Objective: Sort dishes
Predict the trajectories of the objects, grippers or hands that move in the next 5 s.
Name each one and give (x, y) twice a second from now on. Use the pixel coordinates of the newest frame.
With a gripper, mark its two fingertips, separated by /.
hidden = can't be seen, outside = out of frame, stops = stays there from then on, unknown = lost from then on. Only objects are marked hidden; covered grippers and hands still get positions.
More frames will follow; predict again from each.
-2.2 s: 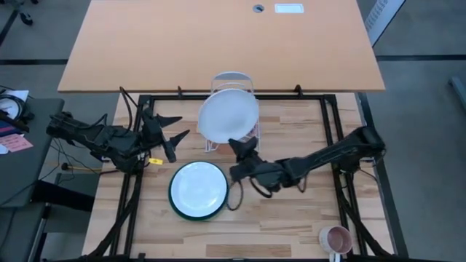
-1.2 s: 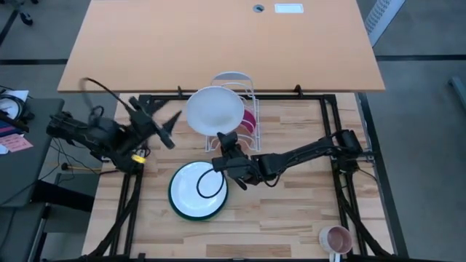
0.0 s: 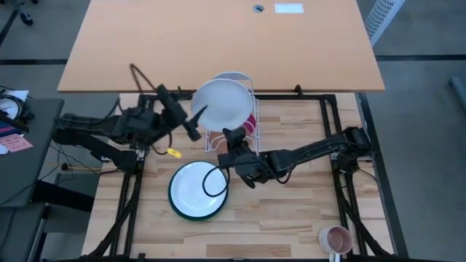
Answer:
light grey plate: (222, 106) (223, 105) (223, 105) (223, 105) (224, 106) (220, 95) (203, 62) (212, 55) (212, 49) (222, 66) (223, 74)
robot's left gripper: (197, 92)/(207, 106) (199, 85)/(210, 100) (199, 73)/(210, 87) (204, 77)/(210, 87) (208, 81)/(208, 82) (205, 75)/(205, 75) (178, 38)/(178, 38) (185, 31)/(185, 31) (188, 25)/(188, 25) (205, 42)/(205, 42) (212, 60)/(212, 60)
robot's right gripper: (224, 129)/(224, 129) (224, 128)/(224, 128) (224, 128)/(224, 128) (224, 128)/(224, 128) (224, 129)/(224, 129) (224, 133)/(224, 130) (221, 138)/(222, 134) (227, 141)/(228, 137) (251, 145)/(254, 141) (260, 152)/(263, 148) (260, 137)/(262, 133)

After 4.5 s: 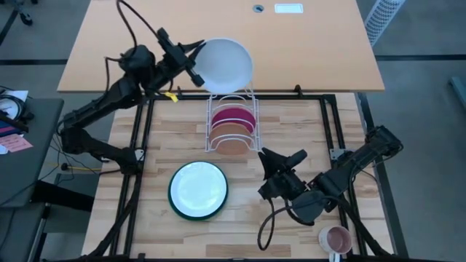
light grey plate: (222, 66) (223, 74) (224, 81) (225, 85) (223, 86) (223, 87) stops
robot's left gripper: (205, 42)/(205, 42) (212, 60)/(212, 60) (207, 64)/(207, 64) (207, 65)/(207, 65) (202, 65)/(202, 65) (205, 68)/(205, 68) (205, 68)/(205, 68) (206, 69)/(206, 69) (206, 70)/(206, 70) (205, 70)/(205, 70) (211, 75)/(211, 75)
robot's right gripper: (260, 152)/(263, 148) (260, 137)/(262, 133) (279, 110)/(279, 110) (275, 96)/(275, 95) (267, 110)/(267, 110) (259, 114)/(259, 114) (254, 113)/(255, 113) (253, 113)/(253, 113) (251, 116)/(252, 116) stops

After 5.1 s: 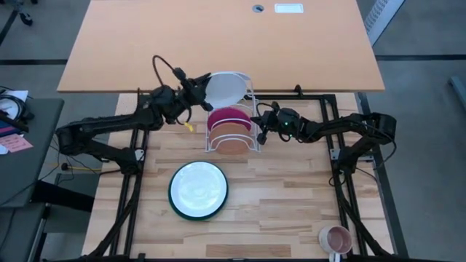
light grey plate: (224, 90) (225, 99) (227, 108) (227, 113) (224, 116) (224, 120) (227, 123) (229, 124) (230, 124) stops
robot's left gripper: (211, 74)/(211, 74) (215, 86)/(215, 86) (215, 92)/(215, 92) (215, 97)/(216, 98) (218, 102)/(219, 104) (217, 102)/(219, 107) (223, 109)/(225, 114) (225, 108)/(226, 112) (205, 108)/(206, 112) (208, 117)/(208, 119) (213, 119)/(213, 119)
robot's right gripper: (250, 119)/(250, 119) (250, 119)/(250, 119) (250, 119)/(250, 119) (250, 119)/(250, 119) (252, 118)/(252, 118) (258, 114)/(258, 114) stops

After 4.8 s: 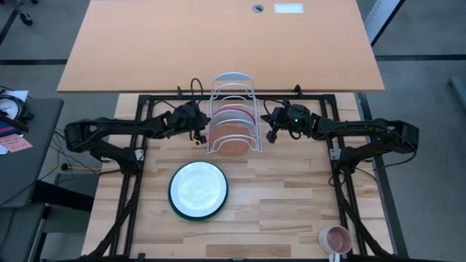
robot's left gripper: (211, 120)/(211, 120) (200, 112)/(200, 112) (188, 142)/(188, 143) (186, 152)/(187, 158) (179, 159)/(180, 164) (176, 162)/(178, 168) (180, 166)/(181, 172) stops
robot's right gripper: (260, 117)/(260, 117) (263, 116)/(263, 115) (263, 124)/(263, 124) (253, 143)/(253, 143) (221, 191)/(221, 191) (224, 200)/(224, 200) (224, 204)/(224, 204) (222, 201)/(223, 201) (227, 197)/(227, 197) (229, 199)/(229, 198) (236, 202)/(236, 202)

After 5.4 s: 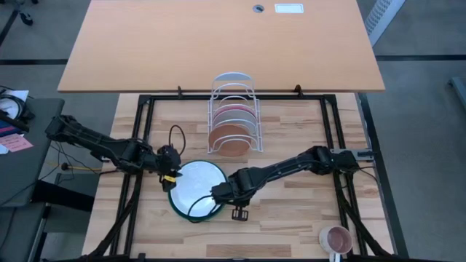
robot's right gripper: (242, 200)/(242, 200) (228, 198)/(228, 198) (211, 199)/(211, 199) (218, 200)/(218, 200) (222, 203)/(222, 203) (221, 205)/(221, 205) (223, 204)/(223, 204) stops

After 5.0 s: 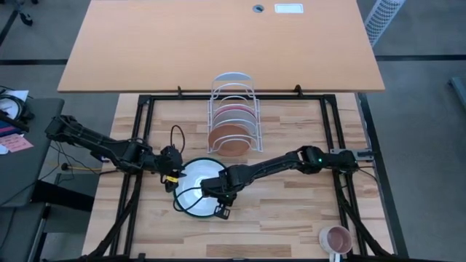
robot's right gripper: (225, 203)/(225, 203) (224, 203)/(224, 203) (231, 200)/(231, 200) stops

